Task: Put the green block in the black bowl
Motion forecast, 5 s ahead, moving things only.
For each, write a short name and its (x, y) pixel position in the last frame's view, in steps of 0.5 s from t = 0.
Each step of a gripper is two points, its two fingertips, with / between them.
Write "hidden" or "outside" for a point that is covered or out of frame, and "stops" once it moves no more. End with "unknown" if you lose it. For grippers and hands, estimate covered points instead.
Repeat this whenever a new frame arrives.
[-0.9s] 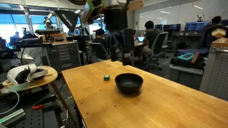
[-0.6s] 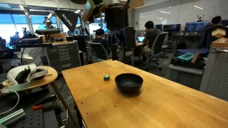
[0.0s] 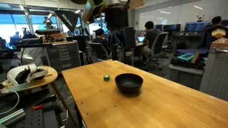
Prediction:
gripper: (128, 63)/(116, 61) (125, 64)/(114, 61) (120, 61)/(109, 60) (117, 62)/(105, 61) (112, 63)/(100, 63) (111, 66)/(98, 66) (114, 70)/(102, 70) (112, 71)/(101, 71) (112, 76)/(101, 75) (111, 78)/(102, 78) (110, 78)/(105, 78)

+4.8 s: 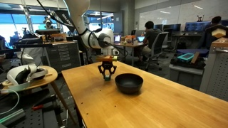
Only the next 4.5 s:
green block: (107, 78) (112, 73) (117, 69) (125, 67) (131, 73) (133, 81) (133, 84) stops
gripper: (110, 79)/(105, 78) (112, 77)/(107, 77) (119, 71)/(114, 71) (127, 67)/(123, 67) (135, 74)/(131, 73) (136, 83)/(131, 82) (137, 84)/(130, 82) (140, 80)/(130, 76) (141, 70)/(131, 67) (135, 62)/(126, 60)

